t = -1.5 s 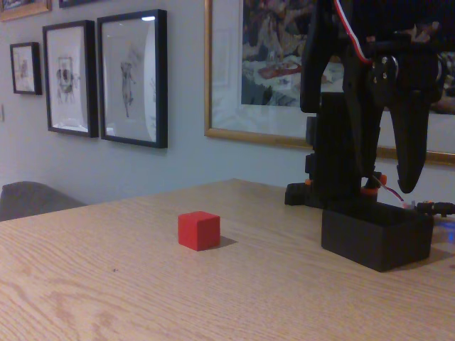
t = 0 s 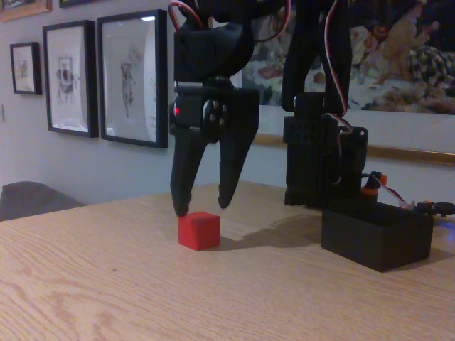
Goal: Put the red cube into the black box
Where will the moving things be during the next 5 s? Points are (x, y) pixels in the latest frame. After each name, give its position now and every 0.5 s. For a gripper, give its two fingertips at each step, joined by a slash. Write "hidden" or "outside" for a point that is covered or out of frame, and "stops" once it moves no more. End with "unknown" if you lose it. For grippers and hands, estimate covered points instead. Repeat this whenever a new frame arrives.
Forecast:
red cube: (199, 230) (199, 230) (201, 230) (215, 197) (312, 131) (372, 170) (373, 207) (374, 229) stops
black robot gripper: (181, 215)/(223, 207) (175, 228)/(216, 219) (180, 235)/(214, 225) (200, 199)/(227, 192) (310, 136)/(315, 133) (385, 179)/(359, 171) (396, 189)/(356, 179) (380, 191)/(337, 180) (321, 180)/(293, 172) (262, 170)/(250, 164) (239, 165)/(232, 160)

